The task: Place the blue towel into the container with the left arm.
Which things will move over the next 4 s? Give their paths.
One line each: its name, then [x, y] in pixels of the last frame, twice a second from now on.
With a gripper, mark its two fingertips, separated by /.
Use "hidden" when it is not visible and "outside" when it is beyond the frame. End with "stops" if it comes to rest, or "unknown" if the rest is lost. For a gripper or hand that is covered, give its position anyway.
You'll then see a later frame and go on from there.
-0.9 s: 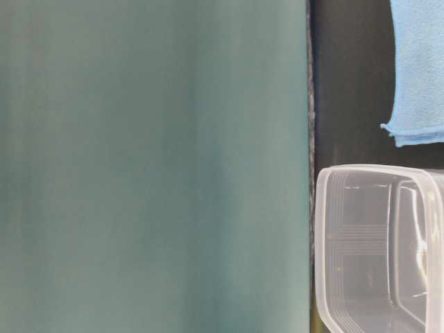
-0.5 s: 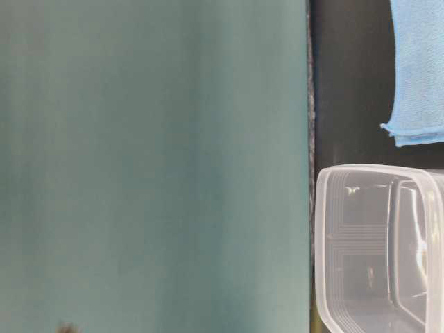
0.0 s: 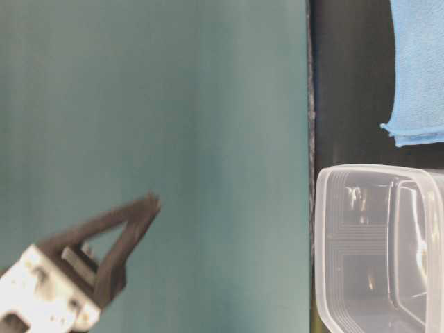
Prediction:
blue towel: [419, 71] [419, 71] [419, 70] [400, 72] [313, 90] [227, 109] [281, 160] [336, 211] [388, 260]
black robot gripper: [159, 203]/[154, 196] [241, 104]/[231, 123] [387, 46]/[371, 66] [418, 54]/[416, 76] [306, 92]/[302, 104] [196, 129]/[191, 132] [237, 186]/[224, 181] [277, 243]/[258, 230] [316, 298]/[290, 277]

